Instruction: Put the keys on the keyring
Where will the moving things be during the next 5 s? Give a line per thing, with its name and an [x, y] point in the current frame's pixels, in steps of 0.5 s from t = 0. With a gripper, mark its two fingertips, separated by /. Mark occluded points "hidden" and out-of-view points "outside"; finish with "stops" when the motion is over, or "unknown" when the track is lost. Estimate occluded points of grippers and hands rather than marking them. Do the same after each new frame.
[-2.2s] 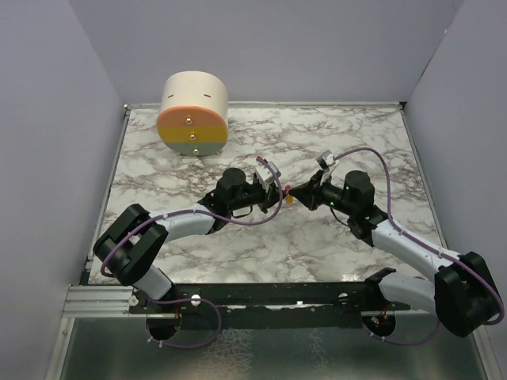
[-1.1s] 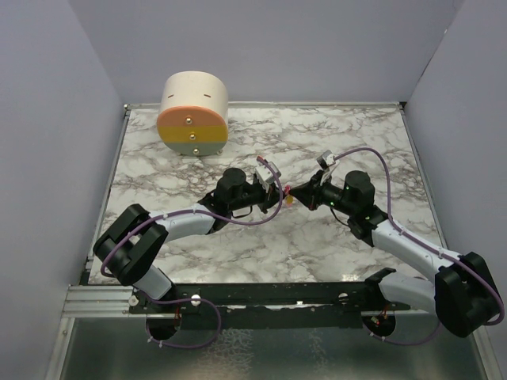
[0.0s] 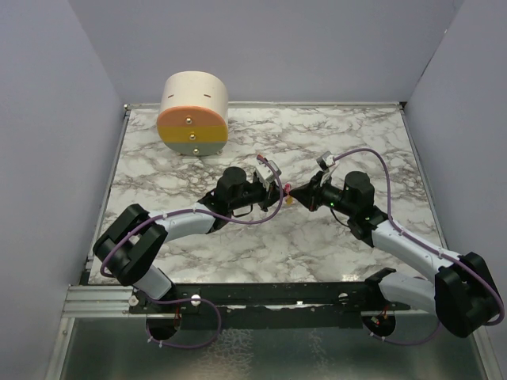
yellow-headed key: [289, 199] [290, 199] [290, 199] [292, 199] [293, 200] [294, 197] [296, 196] [296, 196] [297, 195] [297, 192] [292, 188]
robot's left gripper: [287, 193]/[287, 193] [287, 193]/[287, 193] [287, 194]/[288, 194] [288, 197]/[288, 198] [289, 199]/[289, 200] [287, 198]/[287, 198] [282, 196]/[282, 196] [282, 197]/[282, 198] [278, 192]/[281, 196] [270, 190]/[275, 195] [264, 180]/[272, 186]
robot's right gripper: [289, 192]/[290, 192] [290, 191]/[291, 190] [290, 191]/[291, 190] [292, 190]/[292, 189] [293, 189]/[294, 189] [296, 186]/[297, 186] [298, 185]/[298, 185] [298, 186]/[298, 185] [297, 185]/[298, 185] [294, 183]/[295, 183] [290, 177]/[290, 177]

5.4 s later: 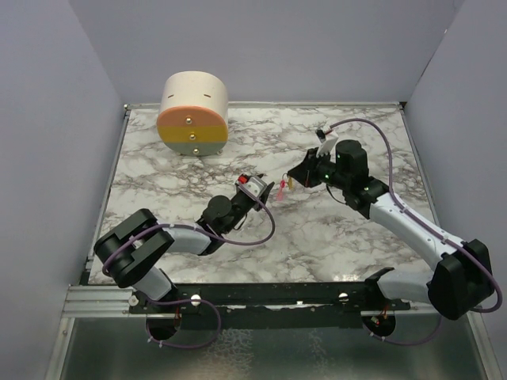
keyring with pink strap: [281, 188] [282, 186] [283, 186] [283, 186] [283, 186] [283, 187] [283, 187] [282, 189] [280, 191] [277, 192] [273, 196]
yellow-headed key: [290, 183] [289, 182] [288, 182] [288, 183] [288, 183] [289, 183] [289, 184] [288, 187] [287, 189] hidden [275, 186]
robot's left gripper: [265, 175]/[274, 182] [275, 179]/[284, 189] [279, 183]/[287, 193] [277, 177]/[286, 186] [280, 175]/[288, 184] [282, 176]/[287, 181] [285, 179]/[286, 180] [284, 183]/[285, 183] [281, 187]/[281, 187] [280, 183]/[281, 184] [276, 179]/[277, 180]
robot's right gripper: [288, 172]/[289, 172] [287, 173]/[288, 173] [287, 172]/[288, 172] [287, 173]/[288, 173] [287, 173]/[287, 173] [286, 174]/[287, 174] [286, 174]/[287, 174] [287, 177]/[288, 177] [294, 176]/[295, 176] [294, 178]/[298, 177] [297, 181]/[303, 178]

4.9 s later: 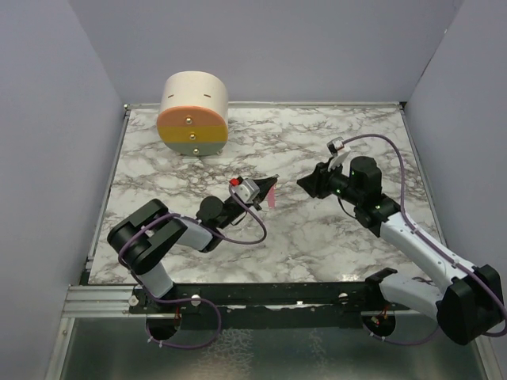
keyring with pink strap: [272, 195] [276, 199] [280, 204] [282, 206] [284, 204] [287, 199] [290, 193] [293, 198] stops
yellow-headed key: [274, 185] [281, 190] [287, 195] [290, 197] [292, 196] [294, 194] [295, 192] [297, 195] stops
robot's left gripper: [276, 178]/[277, 178] [282, 187]/[283, 187] [287, 187]/[287, 188] [290, 188]/[290, 189] [290, 190]/[290, 191] [285, 183]/[286, 188] [277, 175]/[279, 180] [279, 180]/[282, 185] [280, 181]/[283, 187] [287, 183]/[290, 189] [290, 186]/[292, 190]
robot's right gripper: [298, 181]/[303, 178] [292, 186]/[296, 182] [290, 187]/[293, 183] [289, 188]/[291, 185] [290, 186]/[291, 185] [294, 183]/[294, 183] [295, 180]/[296, 179] [296, 184]/[296, 183] [295, 188]/[296, 187] stops

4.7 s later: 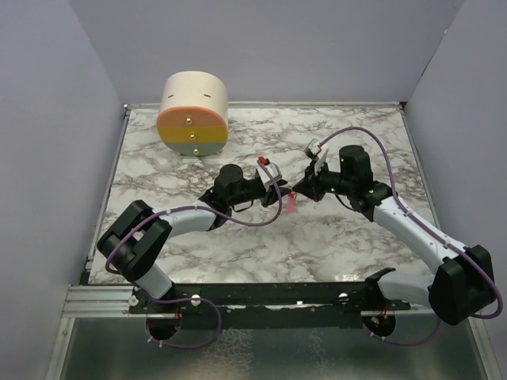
keyring with pink strap: [291, 201] [291, 201] [290, 200] [289, 196] [288, 192] [288, 191] [289, 192] [289, 191] [290, 191] [288, 190] [283, 189]
yellow-headed key: [295, 197] [294, 197] [294, 197] [294, 193] [293, 189] [292, 188] [293, 187] [294, 183] [293, 180] hidden hidden
robot's left gripper: [288, 183]/[291, 190] [292, 188]/[293, 190] [293, 190]/[293, 190] [293, 188]/[293, 188] [289, 180]/[289, 180] [291, 182]/[291, 182] [291, 183]/[291, 183] [292, 181]/[292, 182] [292, 180]/[293, 180] [294, 178]/[294, 178] [296, 175]/[296, 175]
robot's right gripper: [293, 188]/[293, 187] [292, 189]/[292, 189] [292, 189]/[292, 189] [292, 188]/[295, 184] [299, 185]/[303, 181] [297, 184]/[302, 180] [294, 186]/[299, 181] [292, 187]/[297, 182] [294, 182]/[295, 182] stops

